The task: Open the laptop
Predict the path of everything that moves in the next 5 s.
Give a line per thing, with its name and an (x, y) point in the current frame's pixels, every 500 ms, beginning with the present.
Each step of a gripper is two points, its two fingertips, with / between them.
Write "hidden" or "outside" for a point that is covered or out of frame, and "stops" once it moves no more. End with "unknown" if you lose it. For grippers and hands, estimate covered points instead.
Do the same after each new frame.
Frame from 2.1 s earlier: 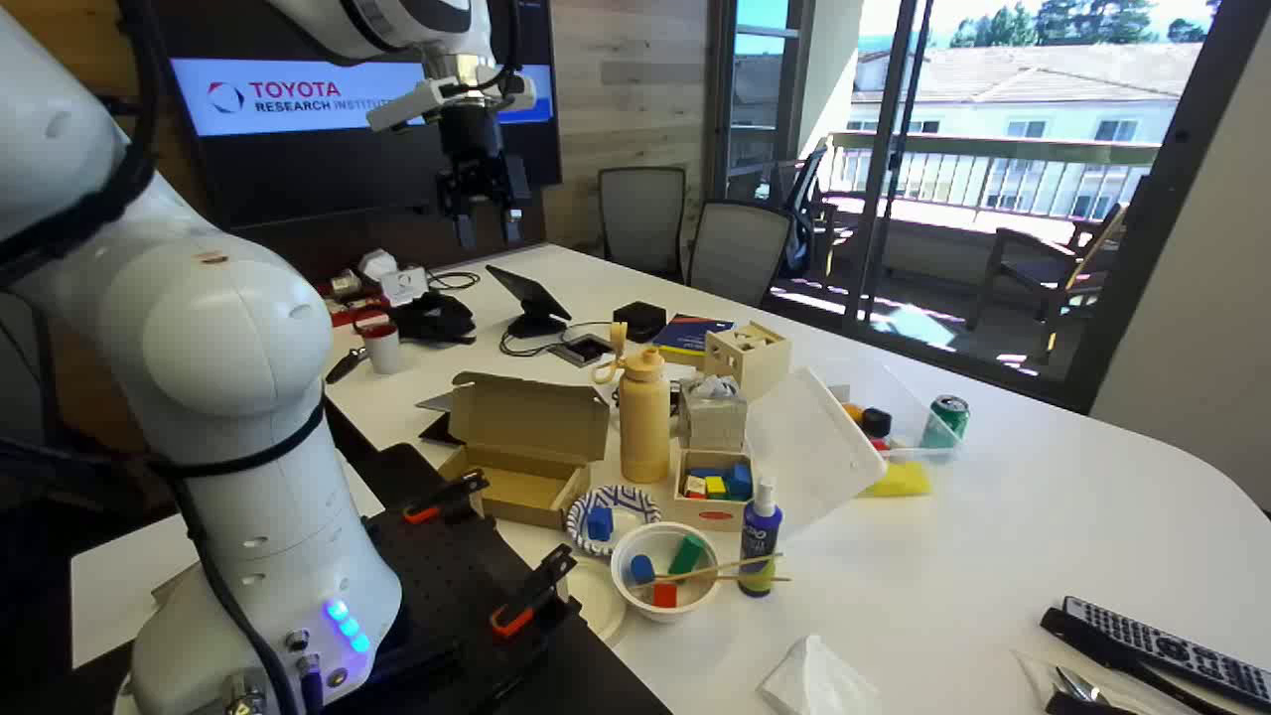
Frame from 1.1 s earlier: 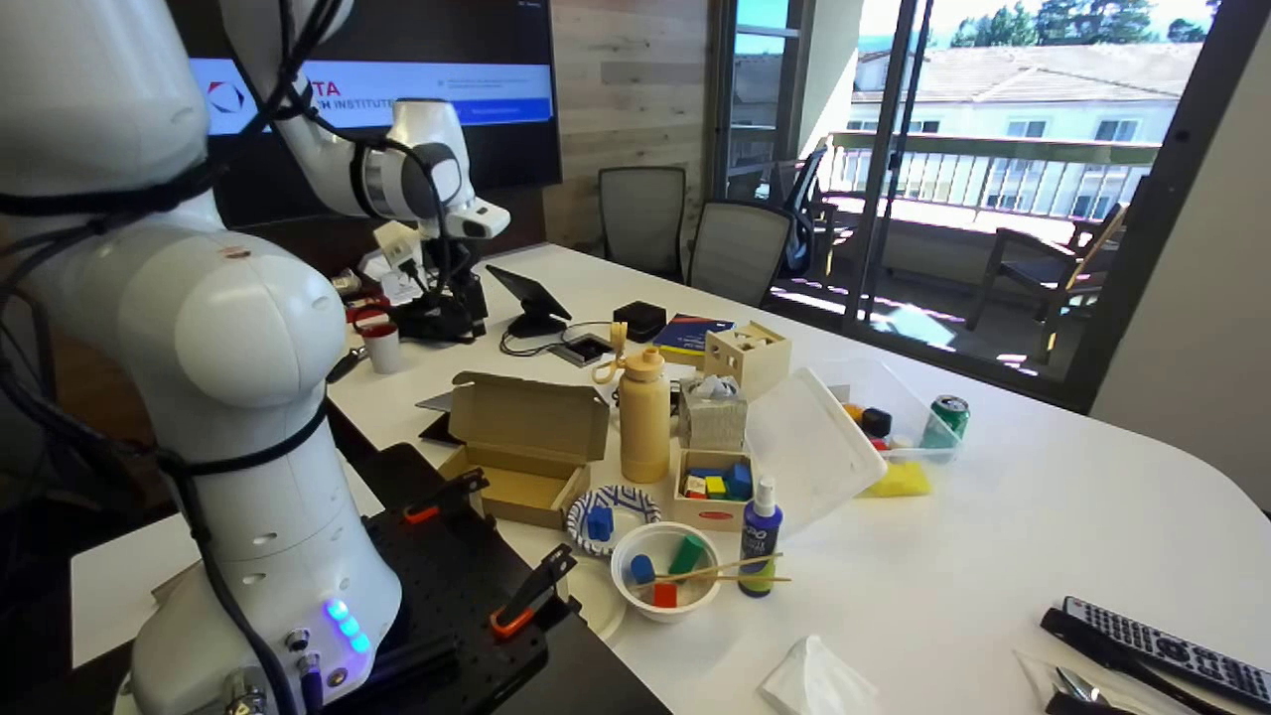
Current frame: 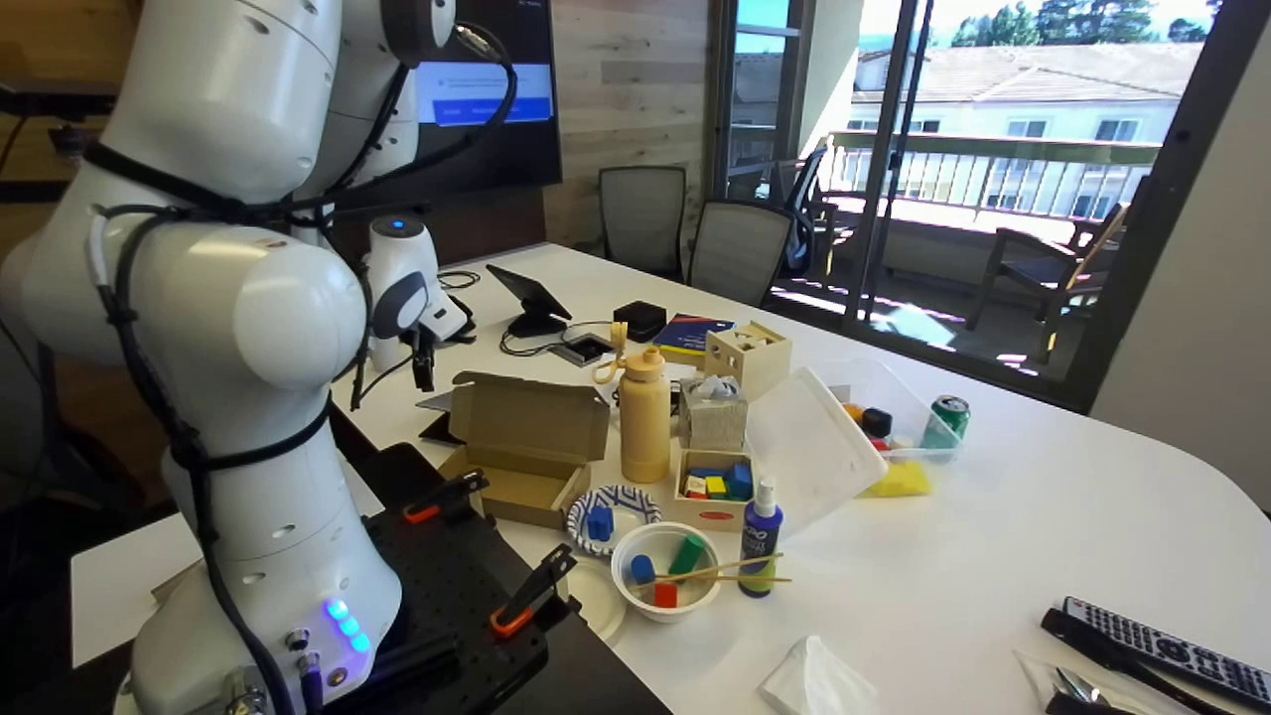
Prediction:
gripper: (431, 389)/(430, 354) (418, 386)/(422, 352) (408, 396)/(414, 362) (412, 415)/(418, 381) (424, 419)/(429, 385) (434, 419)/(437, 386) (441, 420)/(442, 386) (434, 414)/(434, 381) (437, 407)/(434, 374) (447, 402)/(441, 371) (465, 392)/(454, 363)

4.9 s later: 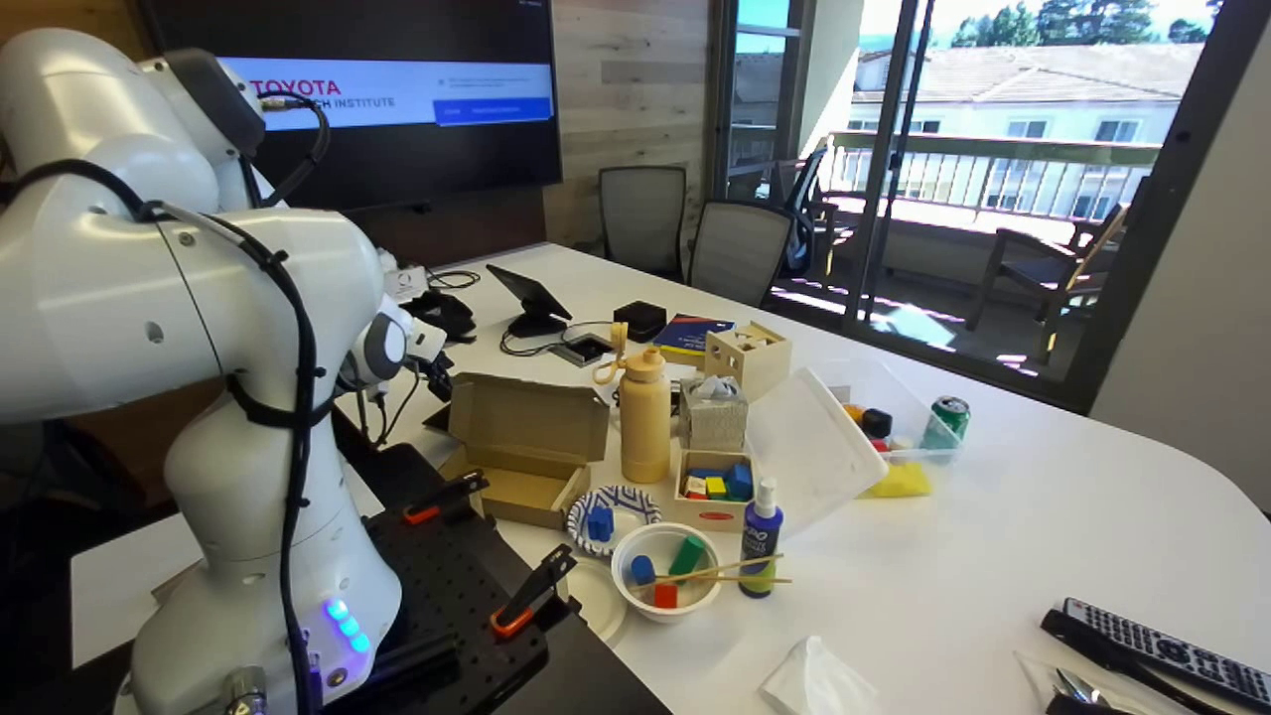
black laptop: (510, 405) (513, 403) (515, 400) (519, 396) (523, 391) (528, 385) (533, 381) (535, 376) stops
gripper: (461, 395)/(451, 366) (472, 385)/(459, 358) (476, 375)/(461, 349) (482, 363)/(465, 339) (493, 348)/(473, 326) (505, 339)/(483, 319) (516, 333)/(494, 314) (521, 331)/(497, 312) (523, 310)/(497, 295) stops

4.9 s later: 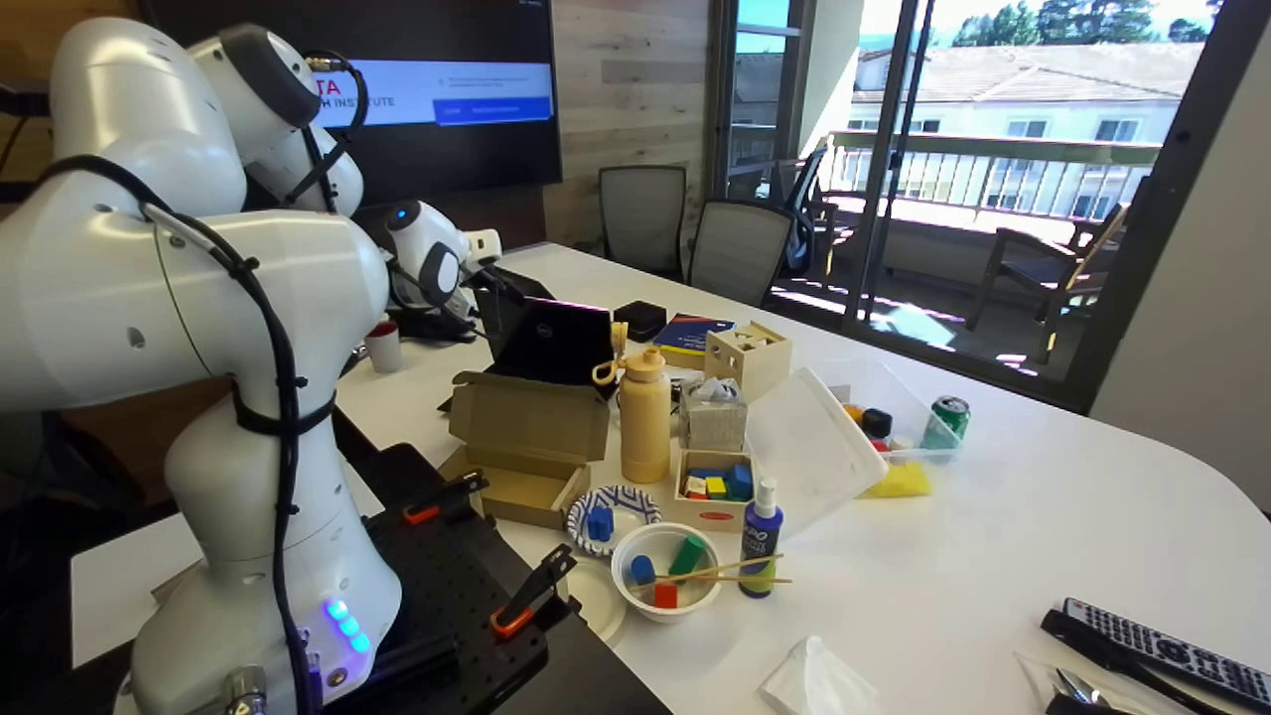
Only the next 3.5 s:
gripper: (522, 301)/(496, 288) (530, 296)/(504, 285) (533, 294)/(508, 285) (535, 293)/(510, 284) (532, 294)/(507, 286) (528, 275)/(504, 266) (519, 252)/(497, 244) unknown

